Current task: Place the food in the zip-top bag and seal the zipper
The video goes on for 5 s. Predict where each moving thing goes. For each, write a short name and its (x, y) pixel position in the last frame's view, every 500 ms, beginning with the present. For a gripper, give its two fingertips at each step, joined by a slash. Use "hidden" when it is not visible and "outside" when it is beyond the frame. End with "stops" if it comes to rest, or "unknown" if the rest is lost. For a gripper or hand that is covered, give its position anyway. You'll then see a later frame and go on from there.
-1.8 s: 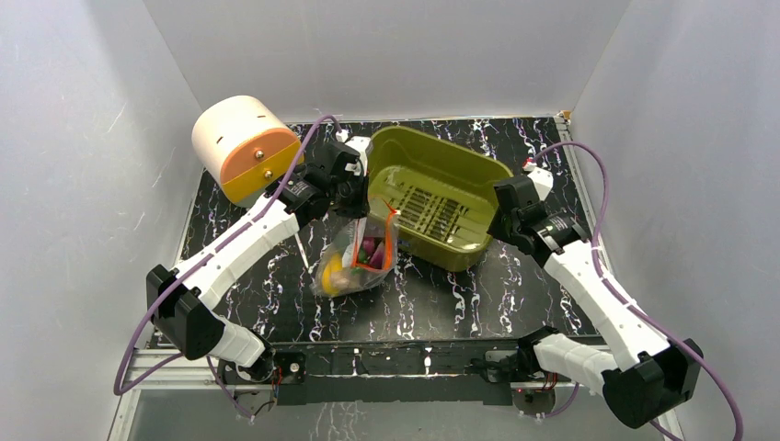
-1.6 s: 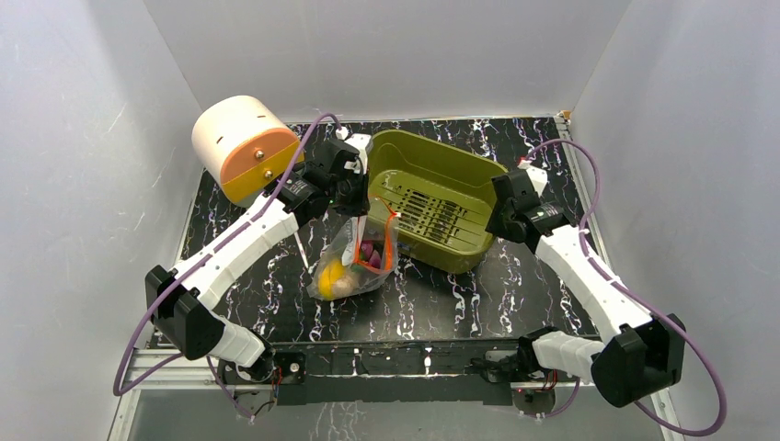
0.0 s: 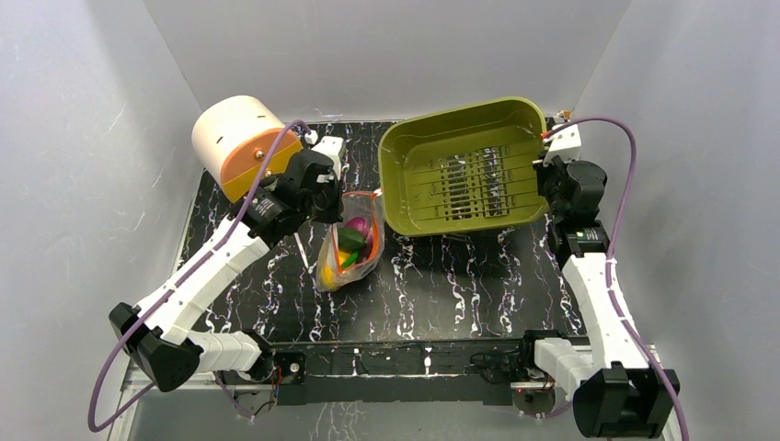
olive green plastic basket: (464, 167) (461, 171) (499, 182) (535, 191) (545, 194) stops
clear zip-top bag of food: (350, 241) (347, 241) (349, 239) (354, 237) (361, 235) (370, 239) (373, 256) (370, 271) (370, 278) stops
robot's left gripper: (341, 207)/(341, 207) (337, 208)/(337, 208) (341, 203)/(341, 203) (344, 202)/(344, 202) (351, 200)/(351, 200) (368, 208)/(368, 208) (370, 226)/(370, 226) (373, 250)/(373, 250) (382, 256)/(382, 256) stops
robot's right gripper: (542, 166)/(543, 166) (535, 161)/(536, 161) (571, 201)/(572, 202) (604, 235)/(605, 236) (590, 235)/(605, 247) (560, 196)/(578, 201) (490, 195)/(507, 186) (455, 248)/(462, 228) (446, 258)/(450, 235) (416, 272)/(416, 251) (418, 263)/(418, 263)

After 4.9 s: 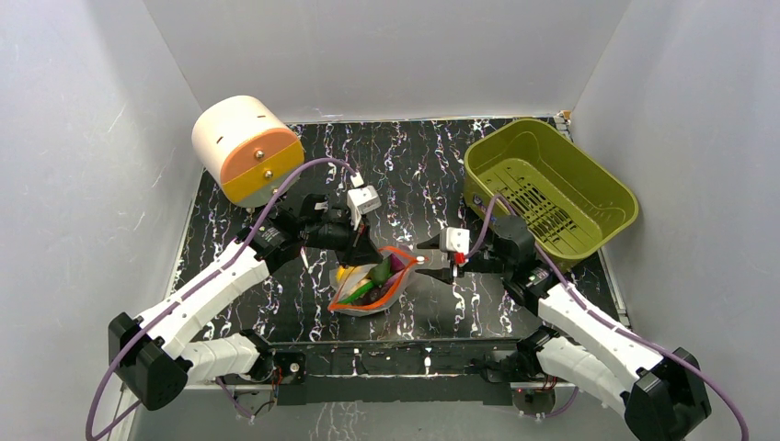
robot's left gripper: (383, 259)/(383, 259) (379, 253)/(383, 262) (385, 239)/(387, 254) (402, 248)/(401, 263) (417, 255)/(417, 267) (418, 251)/(417, 267) (417, 250)/(417, 269) (417, 252)/(417, 264) (417, 256)/(417, 260) (417, 256)/(417, 256) (405, 260)/(405, 260)

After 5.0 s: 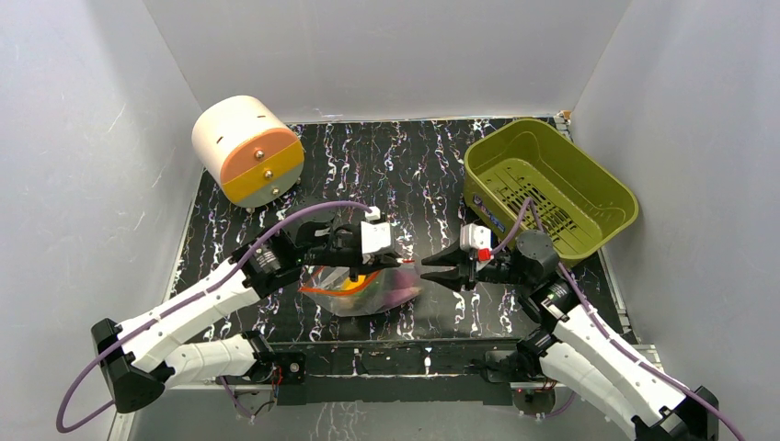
clear zip-top bag of food: (363, 285) (364, 286) (365, 286) (370, 287) (373, 290) (372, 290) (376, 292) (382, 292) (392, 292) (406, 291) (416, 289)
robot's left gripper: (401, 261)/(401, 262) (403, 264)/(403, 264) (403, 263)/(403, 263) (398, 263)/(398, 263) (388, 265)/(388, 265) (391, 269)/(391, 269) (391, 267)/(391, 267) (380, 270)/(380, 270) (371, 275)/(371, 275) (352, 281)/(352, 281) (357, 282)/(357, 283)
robot's right gripper: (421, 279)/(422, 271) (409, 278)/(408, 262) (397, 271)/(397, 271) (407, 267)/(407, 267) (410, 272)/(411, 264) (405, 274)/(405, 264) (409, 266)/(409, 266) (419, 263)/(419, 263) (434, 258)/(434, 258) (461, 254)/(461, 254) (472, 256)/(472, 256)

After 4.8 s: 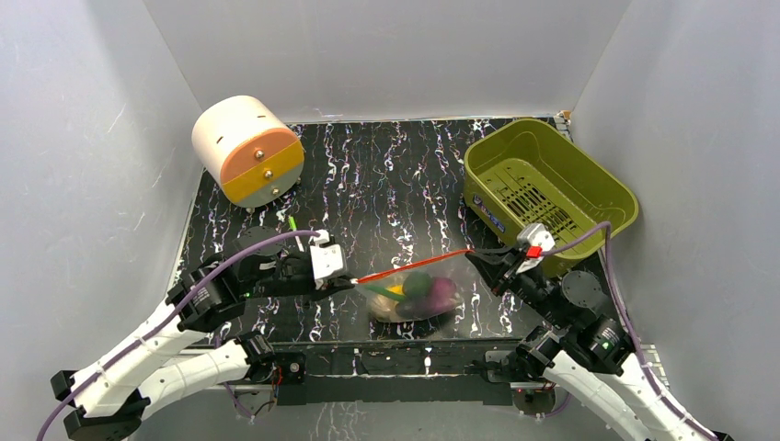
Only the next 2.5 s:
clear zip-top bag of food: (413, 289) (420, 286) (422, 271) (423, 251) (415, 236) (409, 234)
robot's left gripper: (353, 282)/(353, 282) (362, 284)/(362, 284) (365, 258)/(365, 258) (365, 221)/(365, 221) (348, 204)/(360, 209) (333, 197)/(368, 209)
robot's right gripper: (467, 256)/(467, 256) (473, 253)/(473, 253) (455, 227)/(465, 223) (453, 208)/(489, 200) (462, 217)/(497, 216) (458, 229)/(493, 229)

